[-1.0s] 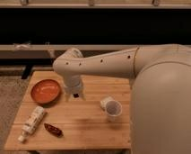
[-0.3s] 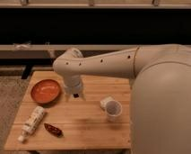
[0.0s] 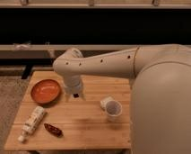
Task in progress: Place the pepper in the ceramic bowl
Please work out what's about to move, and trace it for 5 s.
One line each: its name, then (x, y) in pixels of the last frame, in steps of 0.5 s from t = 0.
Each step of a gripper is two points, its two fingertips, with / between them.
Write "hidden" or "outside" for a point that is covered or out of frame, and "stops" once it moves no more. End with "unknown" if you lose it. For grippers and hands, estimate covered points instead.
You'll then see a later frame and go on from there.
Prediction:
dark red pepper: (54, 130) (54, 130) (54, 130) (54, 130) (54, 130) (54, 130) (54, 130) (55, 129) (58, 126) (57, 112) (50, 97)
robot's right gripper: (67, 101)/(86, 99) (67, 101)/(86, 99) (67, 101)/(86, 99) (61, 105)/(80, 100) (45, 122)/(64, 112) (44, 132)/(60, 120) (44, 136)/(59, 123) (47, 135)/(58, 125) (55, 126)/(56, 125) (56, 110)/(58, 110) (48, 97)/(50, 97)

